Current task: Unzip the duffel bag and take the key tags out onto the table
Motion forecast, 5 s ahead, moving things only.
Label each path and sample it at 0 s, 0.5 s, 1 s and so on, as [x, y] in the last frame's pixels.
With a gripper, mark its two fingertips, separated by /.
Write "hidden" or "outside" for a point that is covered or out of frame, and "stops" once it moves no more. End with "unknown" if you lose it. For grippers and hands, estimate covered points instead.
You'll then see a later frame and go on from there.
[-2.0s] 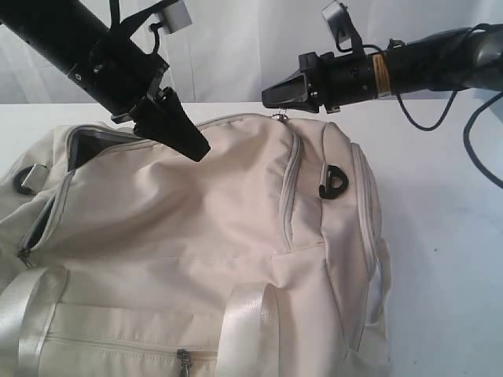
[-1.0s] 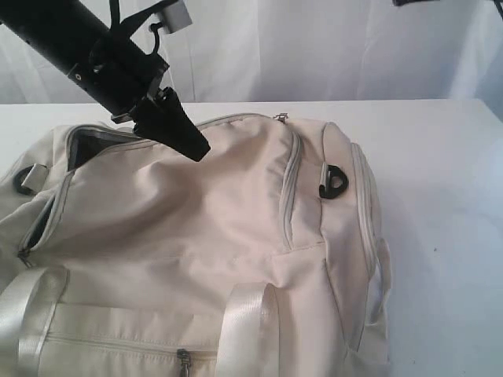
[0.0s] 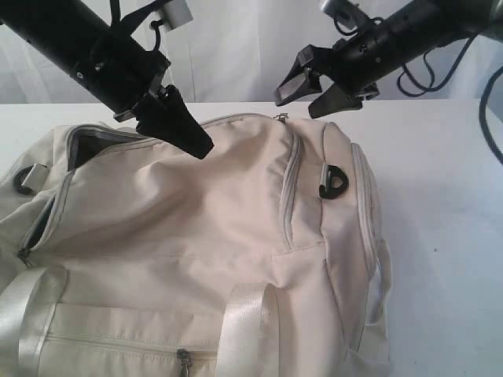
robot's left gripper: [210, 153]/[211, 153] [211, 152]/[213, 152] [211, 152]/[213, 152] [211, 152]/[213, 152] [211, 152]/[213, 152] [212, 151]/[213, 152] [212, 151]/[214, 152] [212, 151]/[214, 152] [269, 105]/[274, 137] [294, 122]/[302, 165] [263, 116]/[276, 156]
robot's right gripper: [274, 102]/[306, 114] [253, 113]/[272, 124] [256, 106]/[269, 113] [278, 98]/[292, 102] [295, 107]/[311, 111] [311, 135]/[328, 137] [306, 172]/[322, 174] [290, 200]/[306, 200] [295, 207]/[304, 206] [300, 214]/[301, 214] [311, 191]/[314, 191]

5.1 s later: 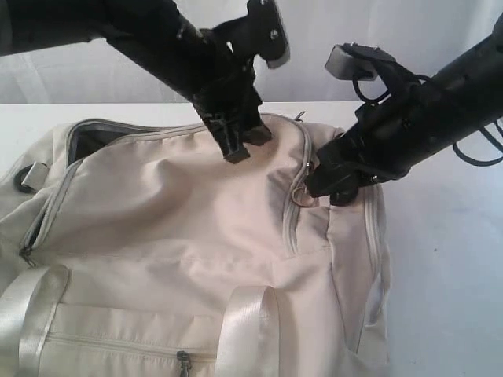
beige duffel bag: [195, 247] [195, 247] [195, 247] [195, 249] [195, 243] [195, 237] stops
robot's left gripper: [255, 104]/[272, 140] [228, 88]/[243, 114] [259, 104]/[270, 134] [252, 141]/[253, 144] [246, 113]/[248, 117] [246, 96]/[247, 100] [248, 95]/[250, 99] [244, 102]/[246, 106] [224, 90]/[226, 94] [216, 88]/[219, 92] [211, 100]/[213, 104]
robot's right gripper: [308, 189]/[317, 187] [300, 191]/[324, 187] [302, 195]/[328, 191] [307, 198]/[333, 193] [307, 195]/[332, 190] [289, 200]/[320, 197] [301, 198]/[305, 198] [300, 207]/[304, 206] [285, 226]/[289, 225] [281, 260]/[285, 257] [286, 288]/[307, 259]

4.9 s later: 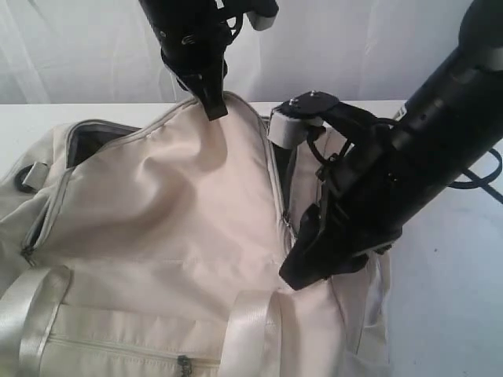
beige duffel bag: [195, 240] [195, 235] [195, 239] [195, 242] [195, 246] stops
robot's left gripper: [213, 96]/[215, 99] [246, 92]/[249, 95] [261, 132]/[265, 135] outside outside [112, 266]/[114, 269] [80, 372]/[82, 375] [40, 219]/[43, 223] [6, 218]/[9, 220] [34, 217]/[37, 219] [35, 217]/[38, 219]
robot's right gripper: [286, 285]/[300, 267] [358, 211]/[389, 178] [457, 121]/outside [453, 121]/outside [449, 121]/[501, 101] [442, 125]/[494, 106] [439, 127]/[491, 109] [436, 123]/[488, 105] [382, 119]/[428, 110] [255, 130]/[260, 129] [172, 211]/[191, 199]

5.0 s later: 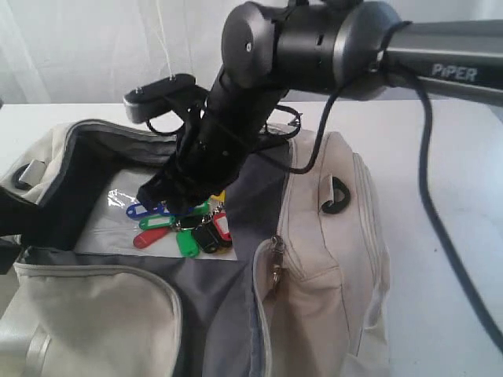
bunch of colourful key tags: [184, 216] [188, 219] [192, 222] [197, 206] [237, 131] [314, 90] [372, 169] [431, 247] [430, 251] stops
robot's left gripper: [35, 217]/[38, 219] [38, 217]/[41, 219] [39, 217]/[42, 219] [39, 217]/[42, 219] [39, 217]/[42, 219] [40, 221]/[43, 223] [40, 220]/[44, 222] [41, 220]/[44, 221] [43, 220]/[46, 222] [43, 220]/[46, 222] [41, 230]/[44, 232]
robot's right gripper: [172, 211]/[191, 199] [156, 244]/[191, 207] [187, 241]/[196, 231] [190, 202]/[196, 196] [188, 117]/[193, 113] [349, 5]/[355, 0] [435, 153]/[441, 151] [400, 230]/[405, 228] [387, 212]/[430, 201] [489, 147]/[489, 147] outside

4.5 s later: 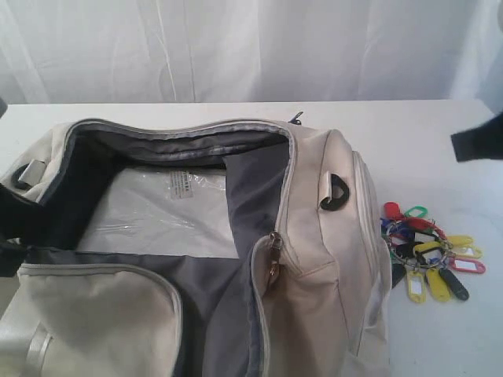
robot's left gripper: [43, 220]/[46, 222] [41, 230]/[44, 232] [37, 229]/[40, 231] outside outside outside outside outside outside outside outside
robot's right gripper: [489, 147]/[489, 147] outside outside outside outside outside outside outside outside outside outside

